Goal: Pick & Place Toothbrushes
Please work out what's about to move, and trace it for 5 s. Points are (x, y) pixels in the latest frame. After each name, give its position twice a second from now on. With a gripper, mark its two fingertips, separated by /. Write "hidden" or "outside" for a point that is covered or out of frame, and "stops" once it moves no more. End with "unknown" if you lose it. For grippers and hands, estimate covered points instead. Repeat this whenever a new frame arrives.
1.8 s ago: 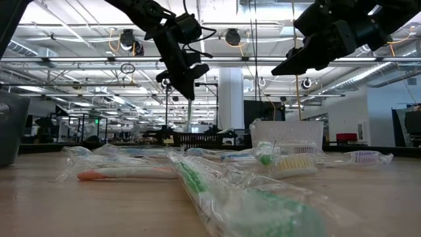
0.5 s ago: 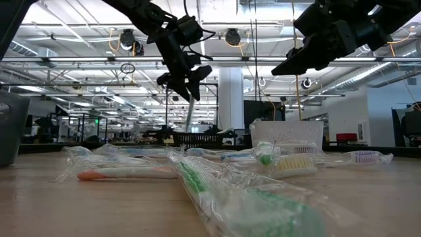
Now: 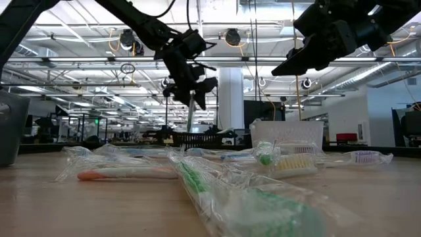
wrapped white and green toothbrush: (190, 118) (195, 144) (193, 143) (194, 143) (195, 145) (195, 146) (196, 141) (196, 127) (197, 116) stops
robot's left gripper: (198, 108)/(207, 108) (207, 101)/(215, 99) (198, 116)/(199, 117) (196, 122)/(191, 128) (191, 133)/(184, 140) (195, 140)/(188, 147) (196, 142)/(194, 145) (195, 135)/(194, 135) (215, 111)/(215, 111) (220, 105)/(220, 105) (217, 106)/(218, 106)

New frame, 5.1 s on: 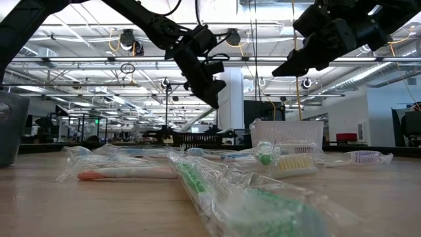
wrapped white and green toothbrush: (201, 117) (201, 138) stops
wrapped white and blue toothbrush: (284, 150) (284, 150) (284, 150) (284, 150) (284, 150) (283, 149) (276, 134) (270, 119) (272, 112) (276, 111) (270, 111)
robot's left gripper: (216, 106)/(218, 107) (210, 108)/(215, 109) (213, 107)/(218, 109) (222, 105)/(227, 106) (228, 103)/(233, 105) (228, 103)/(233, 104) (231, 102)/(237, 103) (245, 98)/(249, 96) (244, 101)/(246, 101) (234, 109)/(235, 111) (233, 112)/(233, 112)
robot's right gripper: (280, 67)/(274, 73) (280, 86)/(279, 89) (292, 115)/(293, 116) (311, 141)/(314, 140) (313, 151)/(315, 150) (310, 155)/(310, 155) (302, 142)/(302, 142) (297, 125)/(297, 125) (295, 119)/(295, 119) (292, 111)/(292, 111) (292, 110)/(292, 112)

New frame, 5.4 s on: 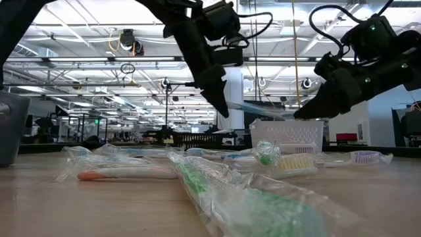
wrapped white and blue toothbrush: (265, 111) (238, 100) (195, 48) (139, 21) hidden hidden hidden hidden hidden hidden hidden
robot's left gripper: (225, 115)/(225, 115) (199, 99)/(199, 99) (151, 46)/(151, 46) outside outside outside stops
robot's right gripper: (295, 115)/(295, 117) (299, 122)/(299, 125) stops

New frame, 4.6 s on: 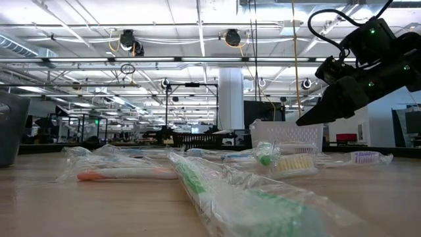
wrapped white and blue toothbrush: (229, 155) (229, 155) (229, 155) (229, 155) (229, 155) (229, 155) (229, 156) (229, 157) (229, 138) (229, 81) (234, 19)
wrapped white and purple toothbrush: (274, 154) (274, 154) (274, 154) (274, 154) (274, 154) (274, 154) (275, 155) (276, 155) (272, 144) (260, 109) (285, 156)
robot's left gripper: outside outside outside outside outside (54, 60)/(57, 53) (112, 54)/(118, 49) (146, 48)/(153, 42) (149, 48)/(156, 43) (160, 39)/(168, 33) (185, 25)/(194, 19)
robot's right gripper: (298, 121)/(297, 123) (298, 121)/(297, 123) (298, 121)/(297, 123) (299, 93)/(294, 99) (263, 105)/(259, 108) (237, 135)/(235, 135) (230, 155)/(230, 154) (234, 157)/(234, 157) (231, 145)/(231, 144) (224, 77)/(224, 78) (229, 13)/(229, 13)

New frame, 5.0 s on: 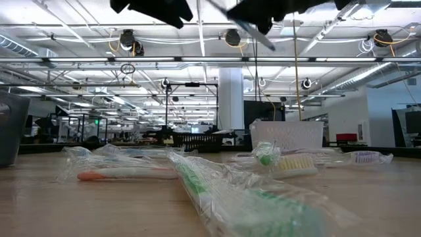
wrapped white and blue toothbrush: (234, 19) (241, 1) (241, 1) (244, 1) (239, 4) (232, 7) hidden hidden hidden hidden hidden
robot's left gripper: (185, 25)/(194, 19) outside outside outside outside outside outside outside outside outside outside
robot's right gripper: (229, 13)/(229, 13) outside outside outside outside outside outside outside/(233, 4) outside/(233, 4) outside/(234, 6) outside/(234, 7)

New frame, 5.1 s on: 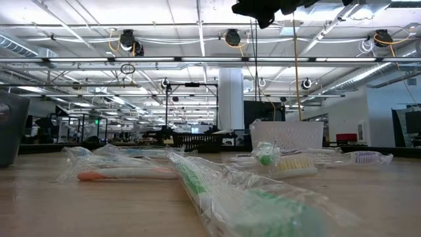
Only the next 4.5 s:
robot's right gripper: outside/(234, 8) (240, 2)/(235, 11) (240, 4)/(235, 13) (238, 9)/(233, 18) stops

